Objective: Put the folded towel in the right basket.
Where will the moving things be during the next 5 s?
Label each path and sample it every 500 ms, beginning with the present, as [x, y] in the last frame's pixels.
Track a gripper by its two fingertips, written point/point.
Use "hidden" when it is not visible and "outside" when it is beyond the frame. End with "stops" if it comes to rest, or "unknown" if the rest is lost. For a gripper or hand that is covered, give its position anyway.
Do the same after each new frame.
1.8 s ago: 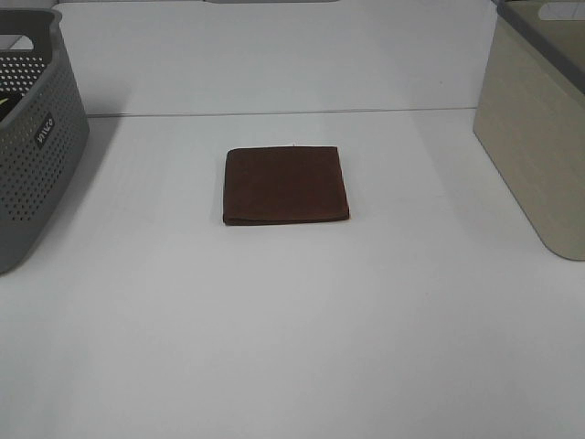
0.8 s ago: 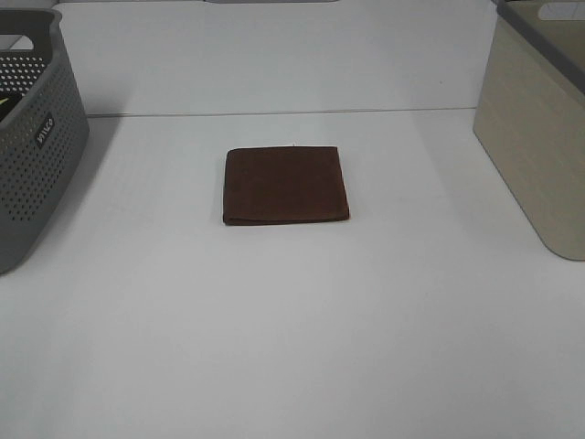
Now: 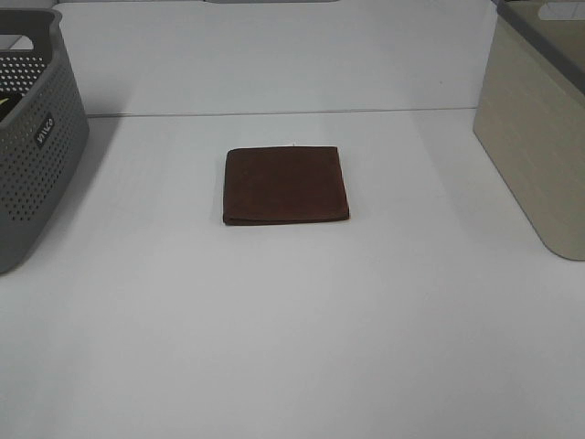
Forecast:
black robot gripper: outside outside outside outside outside outside outside [363, 125]/[405, 139] [337, 158]/[373, 177] [319, 174]/[351, 192] [316, 186]/[324, 190]

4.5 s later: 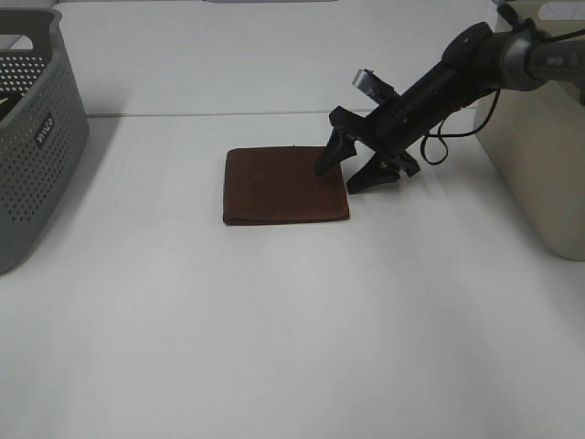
folded brown towel: [285, 185] [282, 185] [319, 127] [385, 48] [509, 15] hidden hidden hidden hidden hidden hidden
black robot gripper: [317, 174]/[349, 191] [315, 187]/[322, 190] [327, 113]/[331, 116] outside outside outside outside outside outside outside outside

